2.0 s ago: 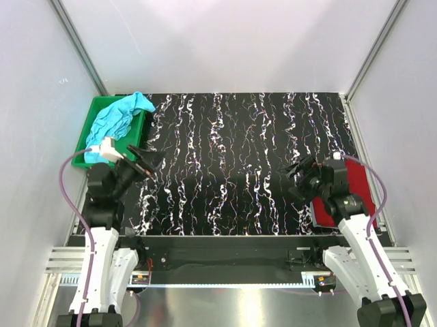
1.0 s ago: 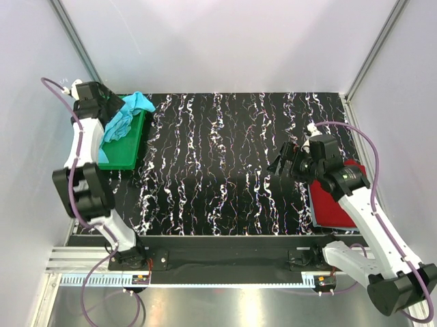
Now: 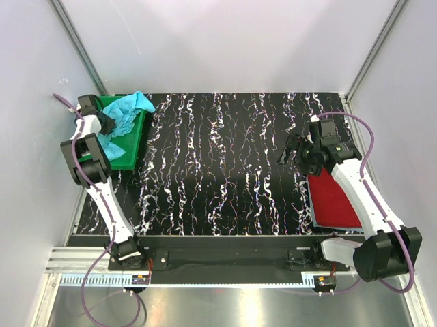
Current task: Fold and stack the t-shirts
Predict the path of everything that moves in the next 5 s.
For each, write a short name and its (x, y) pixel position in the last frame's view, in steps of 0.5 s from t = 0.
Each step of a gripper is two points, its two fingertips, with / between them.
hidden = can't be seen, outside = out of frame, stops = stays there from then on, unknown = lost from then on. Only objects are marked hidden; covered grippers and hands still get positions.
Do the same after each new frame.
turquoise t-shirt: (117, 123) (128, 109) (178, 135) (202, 174) (202, 175) (202, 175) (202, 174) (175, 133) (154, 109) (166, 135) (213, 154)
robot's left gripper: (114, 129)/(114, 128) (123, 96)/(123, 96) (174, 101)/(177, 99) (176, 173)/(193, 168) (188, 198)/(201, 194) (196, 205)/(205, 204) (198, 198)/(198, 198) (136, 114)/(136, 114) (53, 104)/(53, 104) (95, 98)/(95, 98) (223, 169)/(223, 169)
robot's right gripper: (279, 163)/(300, 170) (274, 161)/(296, 167) (265, 170)/(285, 177) (251, 183)/(268, 190) (235, 190)/(246, 193) (231, 183)/(242, 184) (230, 176)/(230, 176) (210, 86)/(210, 86) (196, 30)/(196, 30) (189, 45)/(189, 45) (272, 117)/(272, 117)

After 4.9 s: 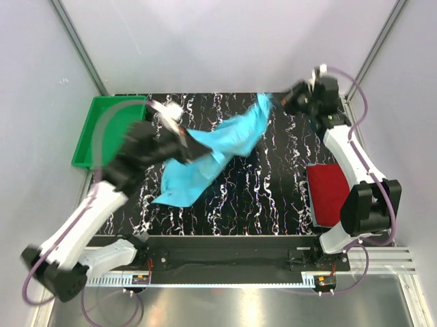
turquoise t-shirt: (212, 153) (225, 158) (231, 162) (231, 162) (231, 162) (230, 160) (228, 156) stops
robot's left gripper: (213, 150)/(213, 150) (256, 215)/(256, 215) (257, 210)/(265, 213) (195, 178)/(209, 175) (157, 182)/(169, 173) (145, 187)/(155, 180) (147, 189)/(155, 182) (150, 191)/(158, 183) (153, 188)/(160, 182) (152, 192)/(160, 184) (154, 190)/(158, 187)
robot's right gripper: (269, 100)/(269, 100) (285, 154)/(285, 154) (292, 139)/(297, 143) (294, 153)/(311, 164) (276, 176)/(290, 185) (274, 167)/(277, 168) (270, 152)/(272, 153) (278, 145)/(293, 153) (284, 176)/(300, 186) stops

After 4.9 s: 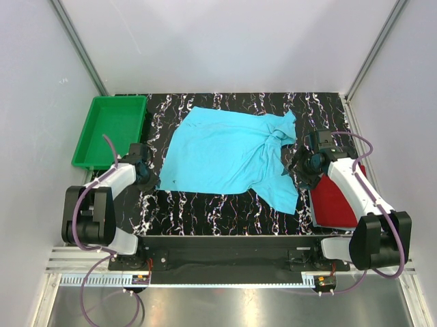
turquoise t-shirt: (228, 155) (228, 155) (227, 155) (223, 155) (221, 154) (221, 154) (221, 153) (221, 153) (221, 153) (233, 135) (242, 124)
robot's left gripper: (153, 191)/(158, 187) (155, 188)/(160, 185) (154, 183)/(154, 183) (148, 180)/(148, 180) (148, 176)/(148, 176) (152, 173)/(152, 173) (154, 169)/(154, 169) (155, 168)/(155, 168) (154, 166)/(154, 166) (146, 122)/(146, 122) (103, 65)/(103, 65)
robot's right gripper: (283, 174)/(298, 185) (283, 176)/(297, 188) (281, 178)/(294, 190) (267, 181)/(273, 184) (254, 167)/(264, 171) (284, 189)/(293, 196) (287, 194)/(294, 200) (287, 197)/(291, 200) (290, 193)/(290, 193) (315, 98)/(315, 98) (375, 63)/(375, 63)

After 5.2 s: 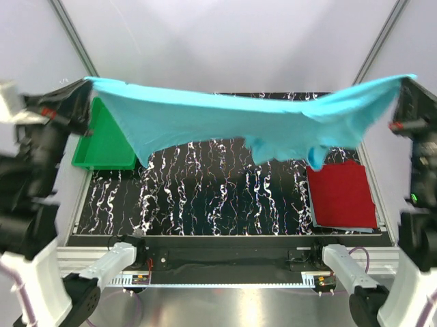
turquoise t-shirt: (244, 121) (237, 142) (230, 163) (226, 169) (226, 171) (226, 175) (226, 177) (226, 177) (226, 177) (226, 176) (226, 172)
robot's left gripper: (88, 76)/(88, 76) (92, 81)/(92, 81) (150, 127)/(150, 127) (154, 124)/(154, 124) (154, 129)/(154, 129) (153, 136)/(153, 136) (150, 141)/(150, 141) (150, 143)/(150, 143) (149, 145)/(149, 145) (150, 145)/(150, 145) (151, 139)/(151, 139)
robot's right gripper: (408, 74)/(408, 74) (388, 60)/(388, 60) (301, 109)/(301, 109) (287, 109)/(287, 109) (290, 119)/(290, 119) (292, 143)/(292, 143) (292, 152)/(292, 152) (291, 158)/(291, 158) (290, 165)/(290, 165) (289, 166)/(289, 166) (290, 154)/(290, 154)

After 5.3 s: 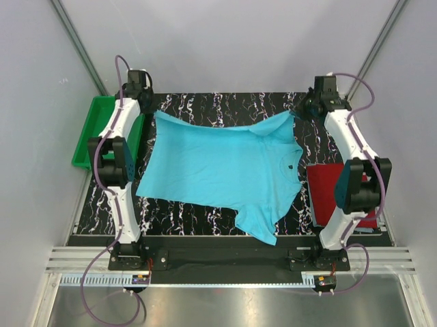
robot's left gripper: (154, 111)/(154, 111) (161, 117)/(161, 117) (154, 126)/(154, 126) (151, 137)/(151, 137) (151, 144)/(151, 144) (146, 150)/(154, 147) (162, 134)/(167, 132) (171, 138)/(176, 136) (171, 137)/(176, 134) (169, 138)/(177, 134) (210, 151)/(222, 148)
robot's right gripper: (292, 113)/(292, 113) (290, 110)/(290, 110) (294, 128)/(294, 128) (290, 153)/(290, 153) (288, 163)/(288, 163) (280, 164)/(293, 174) (289, 140)/(297, 146) (289, 142)/(297, 147) (294, 137)/(294, 137) (295, 126)/(302, 131) (291, 143)/(303, 153)

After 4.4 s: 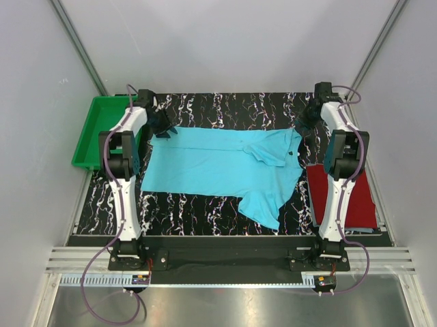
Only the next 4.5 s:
robot's left gripper: (170, 136)/(176, 132) (198, 144)/(210, 140) (241, 166)/(250, 162) (251, 161)/(261, 155) (258, 153)/(258, 153) (251, 147)/(253, 146) (236, 150)/(243, 147) (242, 154)/(250, 151) (246, 153)/(254, 150) (252, 156)/(258, 153)
robot's right gripper: (295, 125)/(299, 128) (295, 134)/(307, 143) (280, 165)/(287, 171) (279, 162)/(286, 168) (281, 162)/(281, 162) (280, 152)/(280, 152) (281, 146)/(281, 146) stops

